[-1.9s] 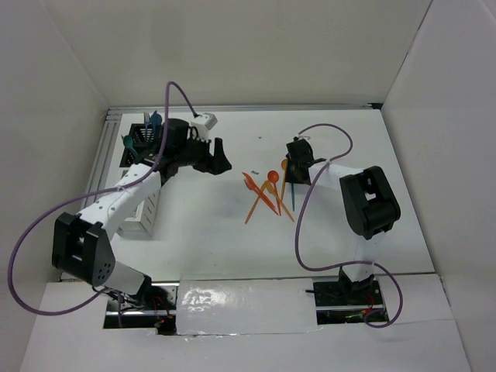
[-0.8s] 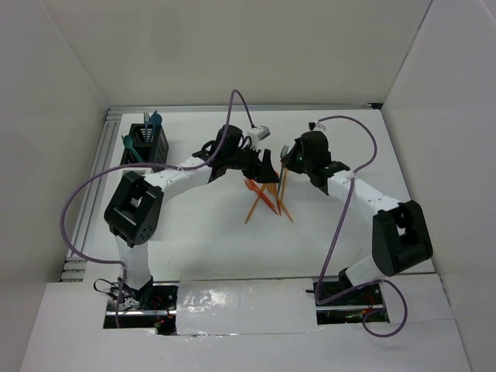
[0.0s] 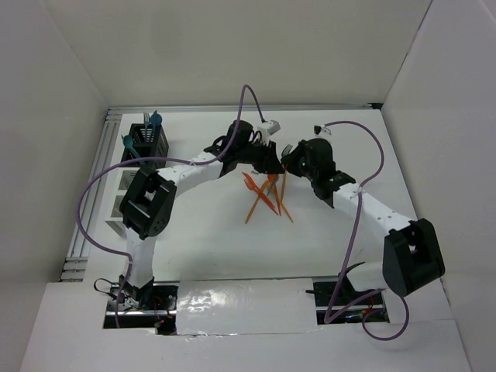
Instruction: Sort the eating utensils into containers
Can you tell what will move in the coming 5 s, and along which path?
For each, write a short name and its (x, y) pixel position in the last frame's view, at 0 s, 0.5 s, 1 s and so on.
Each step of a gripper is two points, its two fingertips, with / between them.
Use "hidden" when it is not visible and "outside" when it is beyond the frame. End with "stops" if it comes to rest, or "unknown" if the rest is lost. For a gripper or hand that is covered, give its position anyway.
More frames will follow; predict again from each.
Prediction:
teal fork: (278, 170) (237, 142) (169, 134) (138, 137) (142, 146) (143, 146) hidden (143, 146) stops
robot's left gripper: (283, 171)/(284, 171) (241, 141)/(242, 141) (138, 114)/(139, 114) (130, 125)/(131, 125) (126, 135)/(140, 136) (127, 92)/(150, 98) (211, 142)/(227, 148) (233, 168)/(247, 174) (236, 191)/(251, 194) (234, 195)/(249, 198) (234, 197)/(248, 201)
robot's right gripper: (283, 159)/(283, 159) (285, 123)/(309, 128) (294, 143)/(318, 148) (295, 153)/(319, 158) (296, 152)/(320, 158) (293, 168)/(317, 174) (292, 168)/(316, 175) (288, 179)/(309, 184) (279, 192)/(292, 192) (277, 198)/(286, 196) (282, 204)/(286, 203)

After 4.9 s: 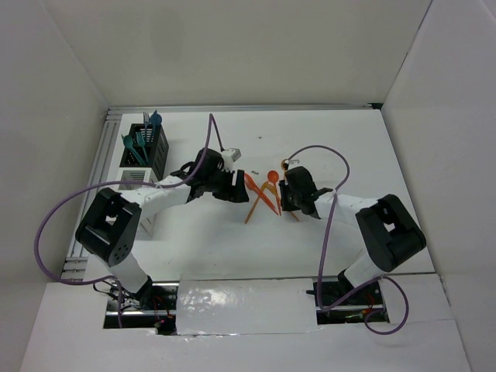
yellow-orange fork: (281, 202) (275, 190) (267, 183) (258, 184) (245, 175) (181, 153) (130, 149) (121, 154) (112, 155) (123, 170) (135, 174)
yellow-orange spoon: (286, 183) (312, 181) (329, 181) (329, 181) (329, 181) hidden hidden (329, 181) stops
robot's left gripper: (234, 196)/(248, 199) (237, 199)/(251, 203) (249, 183)/(262, 186) (258, 178)/(263, 179) (261, 176)/(262, 176) (161, 121)/(162, 121) (132, 150)/(133, 150) (123, 146)/(123, 146) (111, 147)/(112, 146) (122, 163)/(130, 160) (121, 153)/(138, 148)
robot's right gripper: (281, 204)/(286, 203) (282, 203)/(282, 203) (263, 187)/(263, 187) (255, 188)/(255, 188) (249, 186)/(254, 185) (271, 154)/(297, 154) (303, 169)/(327, 175) (309, 172)/(332, 180) (313, 175)/(335, 183) (318, 178)/(340, 187) (321, 180)/(340, 188)

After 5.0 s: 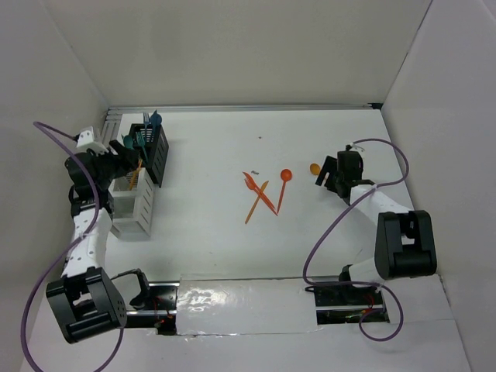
yellow-orange spoon: (329, 181) (329, 181) (329, 181) (324, 179) (282, 161) (248, 167) (216, 176) (200, 183) (169, 169) (121, 166) (114, 169)
robot's left gripper: (121, 155)/(137, 150) (146, 125)/(163, 129) (154, 124)/(172, 131) (158, 124)/(176, 133) (183, 156)/(197, 159) (183, 160)/(197, 164) (187, 166)/(201, 166) (198, 164)/(203, 164) (178, 152)/(181, 151) (98, 144)/(102, 142) (99, 146)/(103, 144)
robot's right gripper: (321, 180)/(340, 187) (322, 175)/(338, 179) (320, 177)/(334, 179) (324, 178)/(324, 178) (288, 162)/(288, 162) (221, 180)/(221, 180) (206, 179)/(206, 179) (195, 179)/(195, 179) (195, 169)/(212, 155) (270, 139)/(294, 137) (268, 164)/(291, 160)

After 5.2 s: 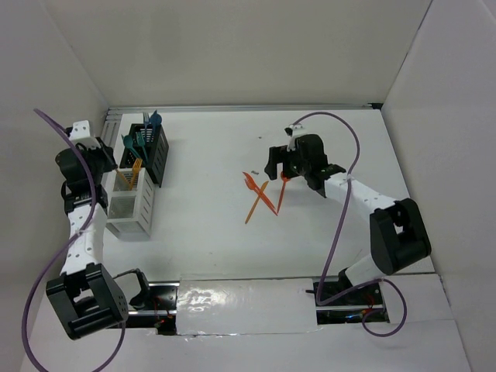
yellow-orange spoon: (116, 170) (120, 174) (122, 178) stops
red-orange fork: (260, 196) (260, 196) (260, 196) (260, 196) (261, 197) (261, 199) (253, 193) (243, 186) (235, 181) (195, 180) (156, 178)
red-orange knife: (259, 191) (259, 191) (259, 191) (259, 191) (259, 191) (258, 191) (250, 185) (241, 179) (234, 174) (194, 172) (153, 169)
robot's left gripper: (106, 148)/(110, 148) (110, 151)/(122, 150) (126, 128)/(145, 131) (173, 146)/(189, 151) (178, 149)/(194, 155) (199, 166)/(214, 167) (225, 176)/(239, 173) (232, 170)/(245, 166) (240, 167)/(247, 164) (238, 161)/(239, 161) (173, 128)/(175, 127)
robot's right gripper: (265, 170)/(287, 165) (258, 180)/(278, 176) (264, 179)/(281, 177) (260, 198)/(274, 193) (262, 197)/(267, 195) (261, 199)/(262, 198) (251, 190)/(252, 190) (240, 184)/(241, 184) (233, 179)/(234, 179) (227, 177)/(240, 175) (265, 158)/(288, 157)

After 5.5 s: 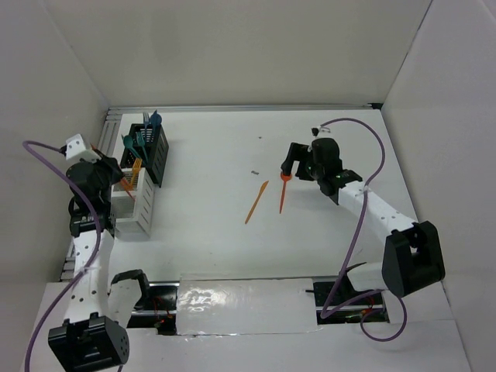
red-orange spoon: (284, 191) (284, 191) (284, 191) (284, 191) (284, 191) (280, 192) (262, 189) (239, 184) (235, 182) (220, 178) (172, 173)
red-orange fork: (115, 176) (110, 186) (112, 196) (116, 201) stops
red-orange knife: (112, 167) (106, 176) (109, 186) (116, 198) (118, 202) stops
robot's left gripper: (111, 159)/(114, 158) (101, 170)/(104, 168) (98, 176)/(102, 173) (91, 176)/(111, 162) (127, 147)/(149, 142) (152, 156)/(174, 158) (204, 172)/(220, 171) (215, 167)/(231, 165) (224, 163)/(234, 161) (225, 157)/(227, 156) (134, 137)/(139, 136)
robot's right gripper: (283, 166)/(306, 169) (284, 169)/(307, 174) (283, 173)/(305, 178) (282, 181)/(303, 186) (279, 183)/(294, 185) (283, 183)/(283, 183) (251, 171)/(251, 171) (234, 176)/(234, 176) (228, 171)/(228, 171) (223, 169)/(231, 166) (261, 160)/(283, 158)

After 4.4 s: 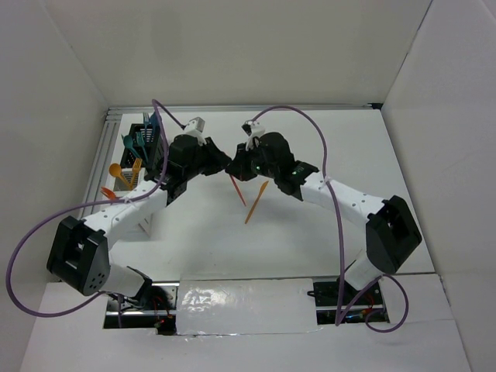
red-orange spoon: (234, 181) (167, 165) (199, 209) (264, 235) (268, 236) (268, 236) (268, 236) (269, 236) (259, 208) (199, 178) (176, 171)
robot's left gripper: (228, 160)/(231, 159) (154, 142)/(158, 141) (100, 158)/(105, 156) (142, 145)/(155, 147) (227, 205)/(237, 214) (231, 237)/(245, 238) (237, 244)/(251, 241) (247, 245)/(251, 243) (238, 223)/(239, 223) (172, 178)/(172, 179) (147, 164)/(147, 164)
robot's right gripper: (226, 169)/(227, 169) (256, 157)/(277, 154) (260, 170)/(280, 168) (256, 173)/(274, 170) (280, 182)/(301, 184) (304, 185)/(325, 193) (304, 188)/(324, 197) (304, 187)/(324, 196) (304, 187)/(323, 195) (311, 159)/(331, 168) (308, 149)/(327, 159)

